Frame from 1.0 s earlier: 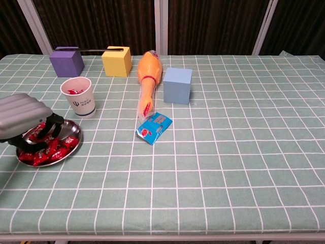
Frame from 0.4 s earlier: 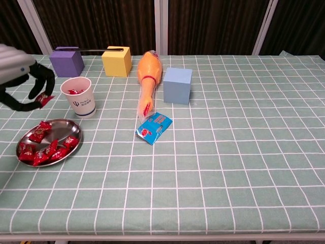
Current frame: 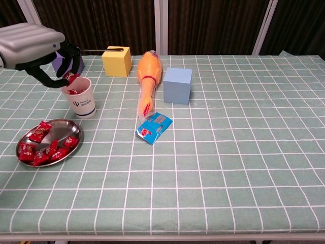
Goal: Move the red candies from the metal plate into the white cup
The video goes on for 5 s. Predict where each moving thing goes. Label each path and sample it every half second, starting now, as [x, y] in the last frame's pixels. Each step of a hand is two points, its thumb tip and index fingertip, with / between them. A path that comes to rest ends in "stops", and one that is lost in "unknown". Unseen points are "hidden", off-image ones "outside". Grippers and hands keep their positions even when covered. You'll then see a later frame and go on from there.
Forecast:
red wrapped candy: [71, 77] [77, 87] stops
red wrapped candy: [26, 152] [26, 152] [26, 152] [26, 152] [27, 152] [30, 152] [34, 149] [39, 134] [56, 88] [76, 85] [78, 88]
red wrapped candy: [40, 158] [40, 158] [40, 158] [40, 158] [40, 158] [42, 155] [47, 151] [50, 150] stops
red wrapped candy: [51, 148] [51, 148] [51, 148] [51, 148] [51, 148] [55, 145] [59, 142] stops
left robot hand: [68, 82]/[74, 73] [67, 85]/[78, 74] [24, 80]/[38, 62] [16, 141]/[34, 126] [22, 151]/[38, 138] [27, 152]/[40, 142] [29, 151]/[39, 142] [34, 136]/[42, 129] [53, 93]/[60, 85] [71, 88]/[80, 78] [49, 103]/[63, 90]

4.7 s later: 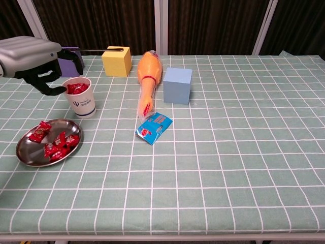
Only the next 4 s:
red wrapped candy: [40, 132] [40, 132] [40, 132] [38, 134] [36, 136] [34, 138] [31, 135] [40, 104] [61, 82]
left robot hand: [66, 89]/[81, 74] [38, 113]/[51, 101] [30, 130]/[43, 120] [31, 137]/[44, 128] [29, 142]/[44, 129] [29, 145]/[40, 132] [30, 141]/[36, 133] [40, 111]/[44, 105] [59, 87]/[66, 81]

